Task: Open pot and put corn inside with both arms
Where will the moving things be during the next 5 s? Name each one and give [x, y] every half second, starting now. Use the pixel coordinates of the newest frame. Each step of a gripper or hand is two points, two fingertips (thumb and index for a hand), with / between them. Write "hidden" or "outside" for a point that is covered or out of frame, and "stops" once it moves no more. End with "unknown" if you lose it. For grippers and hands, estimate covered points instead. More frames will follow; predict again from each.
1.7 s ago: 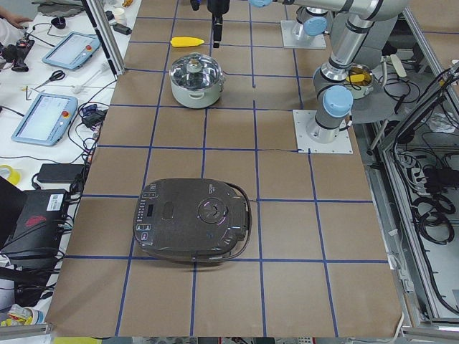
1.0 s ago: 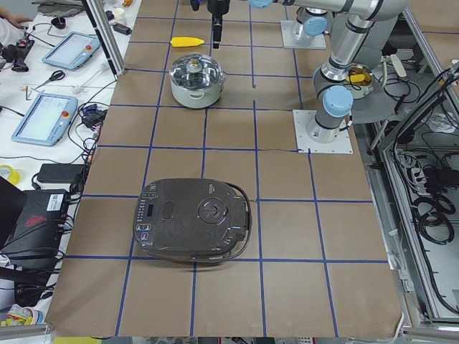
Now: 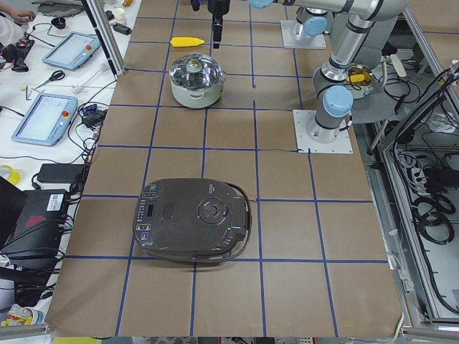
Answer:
human hand: [28, 20]/[35, 16] outside outside outside outside outside [17, 20]/[29, 15] [20, 23]/[31, 17] [23, 27]/[32, 20] stops
robot's left gripper: [216, 49]/[215, 35] [216, 49]/[215, 35] [216, 49]/[215, 35] [216, 49]/[216, 35] [216, 49]/[216, 35] [216, 49]/[216, 35] [216, 49]/[215, 35] [213, 50]/[213, 35] [194, 54]/[195, 40] [189, 59]/[191, 46] [191, 65]/[192, 53]

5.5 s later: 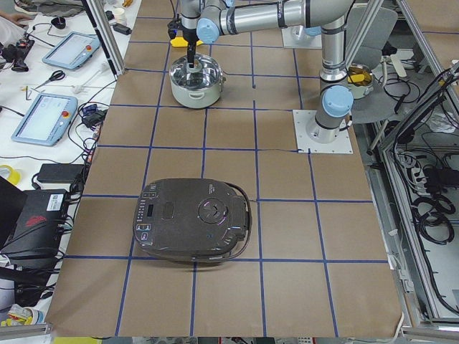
glass pot lid: [195, 70] [195, 70] [195, 70] [193, 78] [190, 93] [186, 109] [186, 123] [189, 133] [192, 140] [194, 143] [196, 146]
robot's left gripper: [192, 68]/[193, 56] [193, 70]/[194, 59] [193, 69]/[194, 63] [192, 66]/[193, 60] [188, 68]/[189, 61] [181, 96]/[182, 88] [184, 125]/[186, 117] [188, 136]/[190, 127] [190, 138]/[192, 130] [195, 143]/[196, 135] [197, 145]/[198, 137]
robot's right gripper: outside outside outside outside outside [205, 3]/outside [189, 25]/[190, 16] [181, 39]/[182, 31] [185, 46]/[186, 39] [188, 49]/[188, 44] [185, 44]/[185, 40]

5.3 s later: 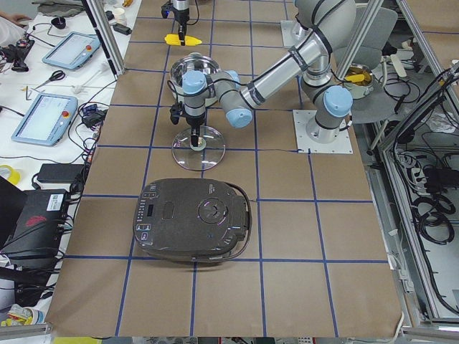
yellow corn cob: [182, 40] [188, 50] [193, 59] [197, 69] [196, 75] [196, 81] stops
robot's left gripper: [196, 146]/[197, 130] [194, 130]/[196, 114] [201, 102]/[204, 85] [208, 93]/[210, 76] [206, 85]/[209, 69] [206, 80]/[209, 64] [207, 80]/[209, 64] [207, 80]/[210, 64] [207, 77]/[209, 61] [210, 60]/[211, 46] [204, 55]/[206, 41]
robot's right gripper: [183, 47]/[184, 43] [192, 57]/[193, 53] [201, 65]/[201, 62] [200, 75]/[200, 72] [198, 79]/[198, 75] [197, 76]/[198, 66] [197, 45]/[198, 35] [202, 9]/outside outside outside outside

